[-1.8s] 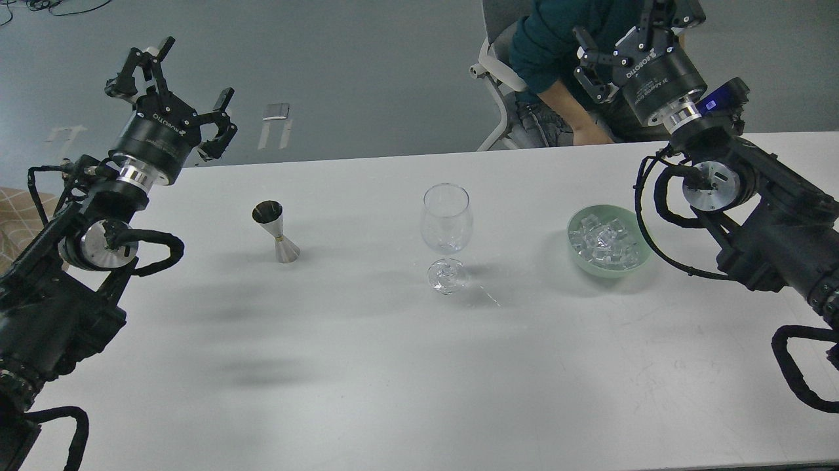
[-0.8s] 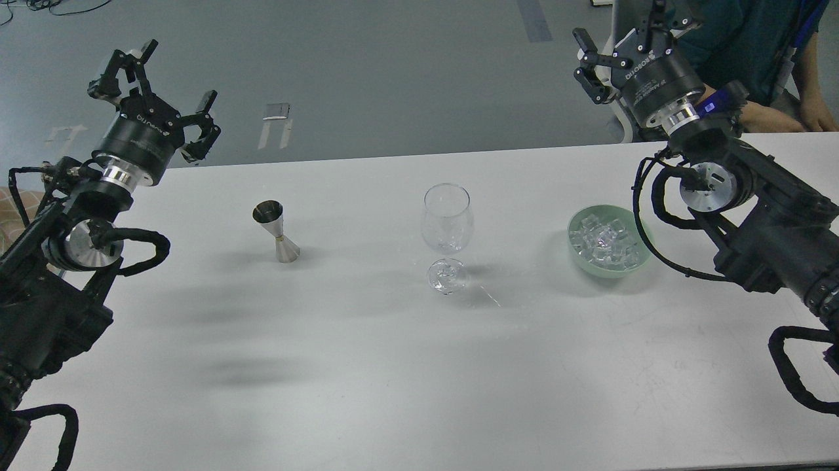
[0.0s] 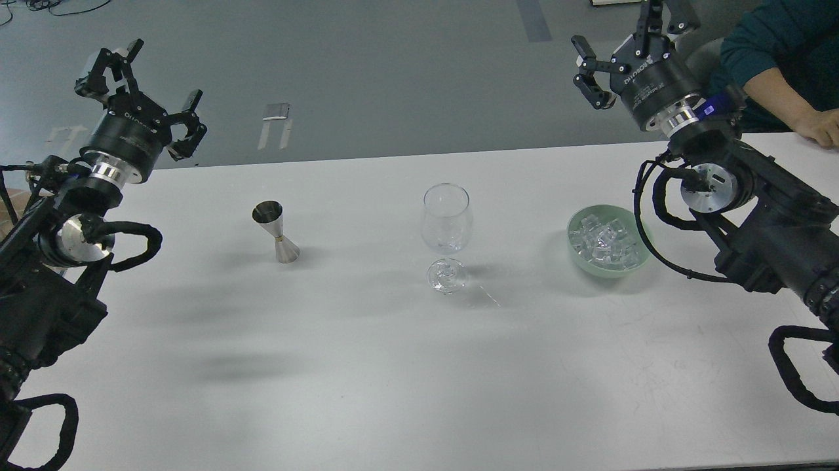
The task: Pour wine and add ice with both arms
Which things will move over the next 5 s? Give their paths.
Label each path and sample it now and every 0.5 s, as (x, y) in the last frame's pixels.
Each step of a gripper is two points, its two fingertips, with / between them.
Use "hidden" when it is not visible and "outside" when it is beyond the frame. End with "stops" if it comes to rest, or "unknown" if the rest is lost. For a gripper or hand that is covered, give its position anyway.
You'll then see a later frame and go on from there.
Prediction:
steel jigger: (277, 232) (277, 232) (277, 232) (277, 232) (277, 232) (277, 232) (277, 232) (277, 231) (277, 230) (277, 228) (287, 203)
robot's left gripper: (140, 45)/(194, 91) (144, 44)/(199, 89) (171, 46)/(219, 91) (134, 117)/(193, 159) (201, 216)/(255, 244) (219, 236)/(270, 252) (239, 235)/(288, 249) (245, 220)/(294, 232) (266, 214)/(302, 223) (284, 214)/(286, 215) (281, 204)/(281, 204)
robot's right gripper: outside/(576, 40) outside/(570, 48) outside/(570, 52) outside/(573, 55) (619, 4)/(576, 59) (619, 6)/(576, 61) (619, 14)/(577, 68) (619, 14)/(578, 69) (615, 17)/(574, 71) stops

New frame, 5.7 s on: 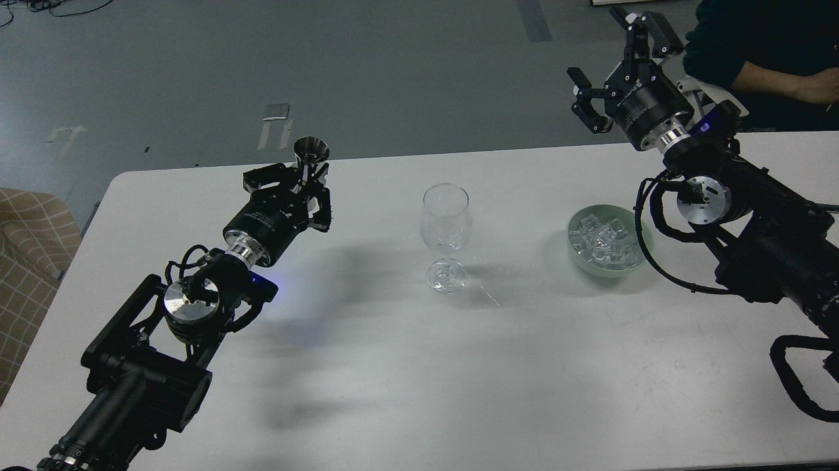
steel jigger: (307, 170) (333, 168) (361, 164) (392, 166) (395, 166) (395, 164) (406, 171) (402, 168) (400, 166) (390, 154) (329, 125)
robot's left gripper: (318, 163)/(318, 163) (341, 152)/(341, 152) (370, 149)/(370, 149) (403, 162)/(403, 162) (410, 159)/(410, 159) (399, 153)/(399, 153) (413, 164)/(413, 164) (404, 153)/(404, 153) (408, 147)/(408, 147) (397, 134)/(397, 134) (350, 110)/(350, 110)
robot's right gripper: (611, 17)/(572, 71) (610, 19)/(571, 73) (610, 20)/(571, 75) (609, 25)/(571, 79) (609, 29)/(571, 83) (609, 30)/(571, 83) (610, 30)/(572, 83) (609, 31)/(571, 84) (609, 31)/(571, 84) (610, 33)/(572, 86) (608, 40)/(570, 92)

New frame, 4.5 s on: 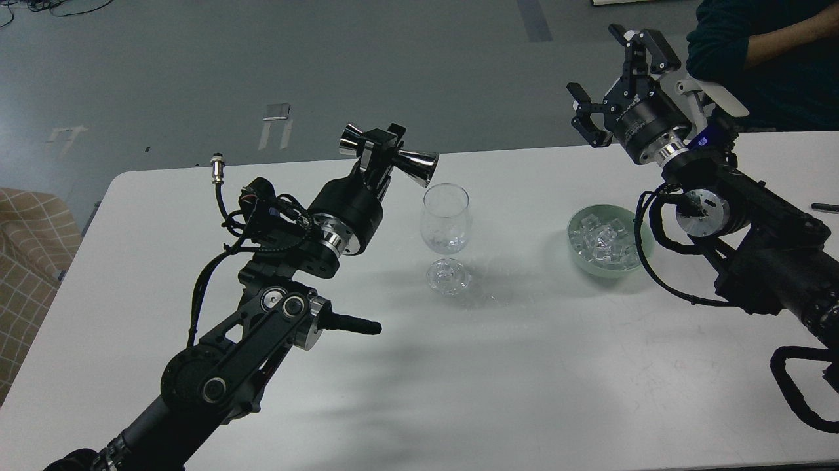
steel jigger: (389, 153) (323, 122) (281, 196) (275, 227) (272, 229) stops
robot's left gripper: (397, 131)/(397, 131) (337, 113)/(337, 113) (286, 189)/(292, 193) (271, 212)/(293, 223) (264, 213)/(294, 228) (253, 219)/(298, 243) (242, 225)/(286, 253) (189, 253)/(233, 284) (87, 168)/(140, 206) (89, 119)/(145, 160) (91, 110)/(148, 152)
robot's right gripper: (610, 34)/(572, 87) (606, 41)/(569, 93) (605, 42)/(568, 94) (607, 46)/(570, 98) (606, 47)/(569, 98) (606, 47)/(569, 99) (604, 50)/(568, 101) (619, 41)/(581, 94) (628, 55)/(621, 106) (601, 188)/(639, 179) (594, 234)/(619, 221)

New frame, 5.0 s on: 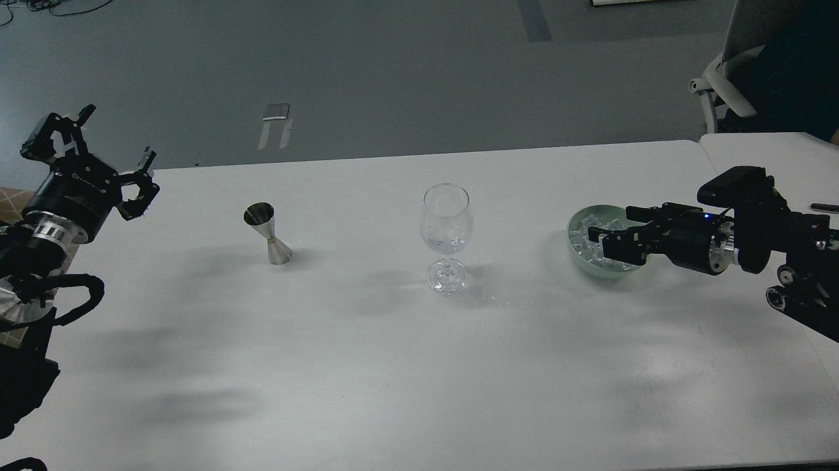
clear ice cube: (602, 237) (602, 237) (602, 237) (602, 237) (633, 184) (535, 115) (456, 132) (449, 181) (446, 179) (451, 180) (447, 238)
robot's right gripper: (595, 233)/(620, 219) (595, 244)/(619, 229) (592, 246)/(614, 231) (596, 247)/(599, 245) (626, 198)/(626, 198) (566, 90)/(566, 90) (452, 157)/(452, 157) (450, 195)/(450, 195) (444, 193)/(446, 188) (449, 201)/(456, 186) (450, 205)/(462, 180)

